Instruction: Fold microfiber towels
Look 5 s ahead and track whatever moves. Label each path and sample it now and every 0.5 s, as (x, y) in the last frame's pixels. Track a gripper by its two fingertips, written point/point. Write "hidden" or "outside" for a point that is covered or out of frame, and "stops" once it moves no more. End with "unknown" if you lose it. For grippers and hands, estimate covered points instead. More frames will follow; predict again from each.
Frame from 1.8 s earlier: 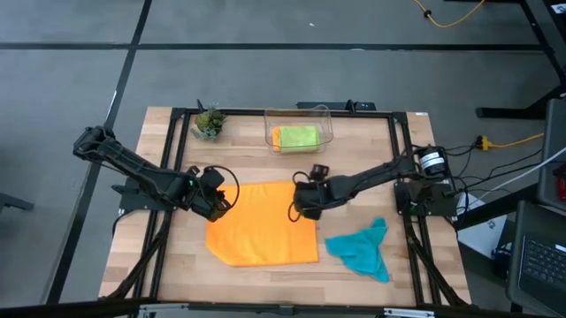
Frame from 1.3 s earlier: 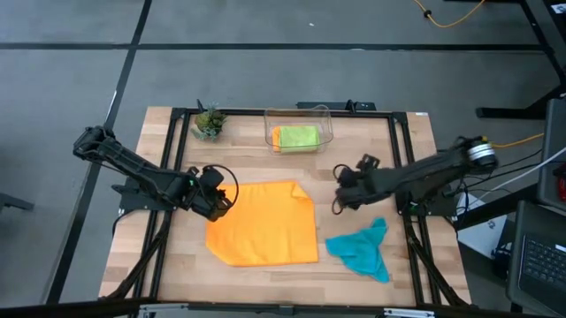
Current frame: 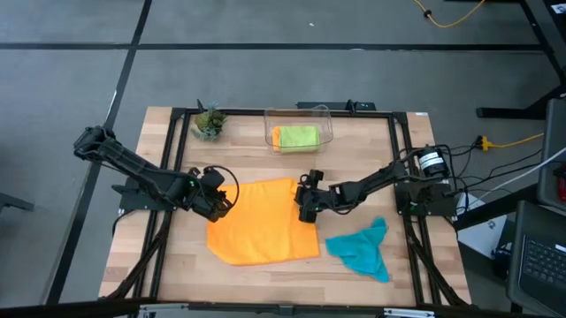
robot's left gripper: (219, 185)/(226, 192) (219, 186)/(225, 193) (219, 187)/(226, 193) (219, 189)/(225, 195) (217, 193)/(224, 199) (209, 192)/(217, 196) (208, 189)/(217, 193) (210, 189)/(216, 191) stops
robot's right gripper: (295, 199)/(299, 184) (291, 197)/(294, 182) (294, 191)/(297, 180) (293, 190)/(295, 184) (294, 189)/(295, 183) (295, 188)/(297, 182) (295, 188)/(297, 182) (297, 188)/(298, 182) (295, 188)/(297, 179) (294, 186)/(298, 173) (294, 178)/(299, 166)

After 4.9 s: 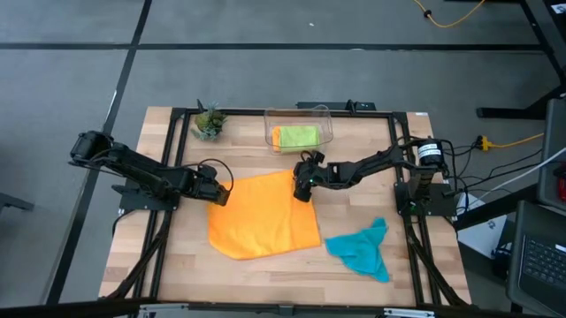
orange microfiber towel: (262, 215) (262, 215) (263, 214) (264, 212) (268, 214) (271, 217) (275, 218) stops
robot's left gripper: (213, 190)/(215, 191) (213, 190)/(215, 191) (214, 189)/(215, 190) (222, 189)/(222, 189) (243, 188)/(243, 188) (262, 192)/(262, 192) (272, 192)/(272, 192) (275, 189)/(275, 189) (278, 189)/(278, 189) stops
robot's right gripper: (294, 179)/(299, 167) (293, 179)/(296, 172) (294, 176)/(294, 175) (294, 171)/(294, 170) (288, 186)/(288, 186) (281, 191)/(281, 191) (280, 191)/(280, 191) (278, 190)/(279, 190) (277, 192)/(277, 191) (275, 199)/(276, 186) (275, 202)/(276, 188)

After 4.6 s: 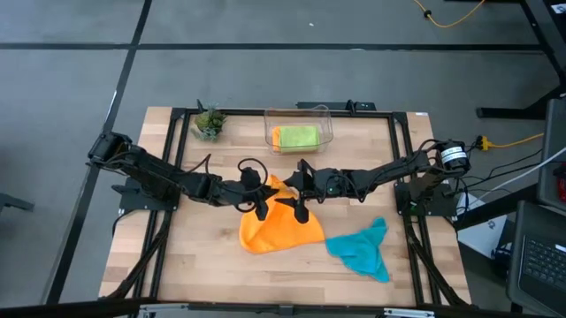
orange microfiber towel: (278, 219) (279, 219) (280, 218) (280, 217) (280, 217) (280, 219) (281, 228) (303, 249) (302, 253) (294, 248) (293, 246)
robot's left gripper: (279, 190)/(279, 190) (280, 188)/(281, 191) (282, 186)/(285, 192) (281, 188)/(284, 194) (282, 186)/(285, 192) (281, 190)/(283, 197) (263, 202)/(262, 212) (275, 212)/(274, 222) (283, 229)/(280, 238) (275, 249)/(270, 257) (269, 247)/(267, 255)
robot's right gripper: (275, 200)/(276, 186) (275, 201)/(276, 187) (275, 199)/(277, 185) (275, 198)/(277, 185) (276, 192)/(278, 184) (276, 188)/(277, 188) (283, 223)/(283, 223) (305, 245)/(305, 245) (301, 240)/(300, 239) (297, 236)/(296, 236) (293, 233)/(292, 232)

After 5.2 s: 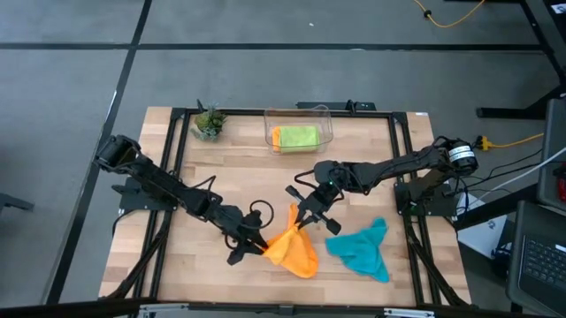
orange microfiber towel: (293, 246) (290, 241) (292, 242) (296, 246) (302, 247) (305, 248) (306, 248) (306, 248) (306, 248) (291, 245) (281, 241)
robot's left gripper: (267, 250)/(265, 255) (267, 248)/(267, 248) (257, 232)/(257, 233) (280, 237)/(278, 248) (281, 251)/(278, 263) (287, 243)/(285, 254) (301, 235)/(298, 247) (298, 245)/(295, 257) (294, 257)/(293, 259) (272, 240)/(272, 240) (251, 197)/(251, 197)
robot's right gripper: (292, 232)/(292, 232) (288, 226)/(288, 226) (288, 225)/(288, 225) (308, 244)/(308, 244) (310, 245)/(310, 244) (324, 253)/(323, 253) (322, 254)/(322, 254) (319, 253)/(319, 253) (320, 253)/(319, 253) (306, 246)/(305, 246) (273, 214)/(273, 213)

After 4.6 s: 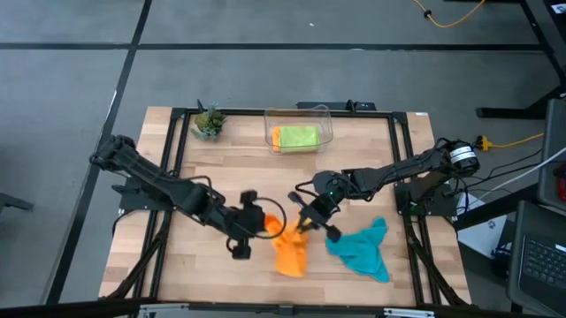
orange microfiber towel: (287, 244) (279, 240) (270, 236) (262, 232) (255, 225) (252, 215) (259, 200) (264, 196) (264, 202) (264, 207) (260, 204)
robot's left gripper: (268, 230)/(268, 230) (249, 193)/(249, 193) (246, 190)/(246, 190) (234, 208)/(234, 208) (235, 201)/(235, 201) (253, 181)/(253, 181) (264, 160)/(264, 160) (256, 178)/(256, 178) (240, 193)/(240, 195) (235, 188)/(236, 196) (220, 175)/(223, 184)
robot's right gripper: (294, 238)/(294, 238) (269, 203)/(269, 203) (273, 219)/(273, 219) (265, 234)/(265, 234) (255, 234)/(255, 234) (266, 203)/(266, 203) (281, 179)/(281, 179) (279, 192)/(279, 191) (276, 221)/(275, 216) (279, 234)/(276, 221) (277, 222)/(276, 210)

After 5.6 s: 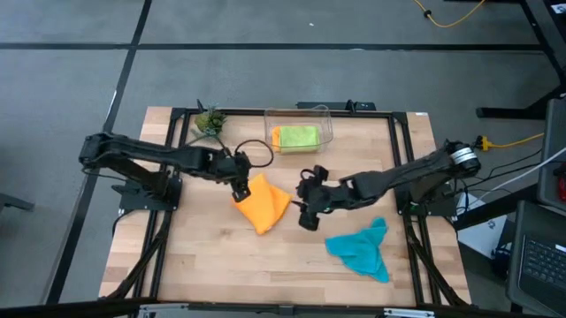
orange microfiber towel: (262, 203) (270, 220) (276, 230) (280, 236) (282, 239) (281, 238) stops
robot's left gripper: (244, 173)/(248, 180) (246, 190)/(250, 196) (260, 236)/(262, 240) (270, 228)/(271, 234) (264, 244)/(266, 249) (263, 245)/(265, 250) (271, 228)/(272, 234) (248, 209)/(250, 214) (256, 219)/(258, 224) (253, 215)/(256, 220) (245, 225)/(249, 229)
robot's right gripper: (292, 202)/(296, 189) (300, 197)/(304, 184) (309, 200)/(312, 186) (301, 218)/(303, 206) (295, 219)/(298, 207) (292, 213)/(296, 201) (285, 236)/(286, 223) (286, 238)/(287, 226) (285, 226)/(287, 214) (309, 209)/(314, 198) (303, 221)/(306, 212)

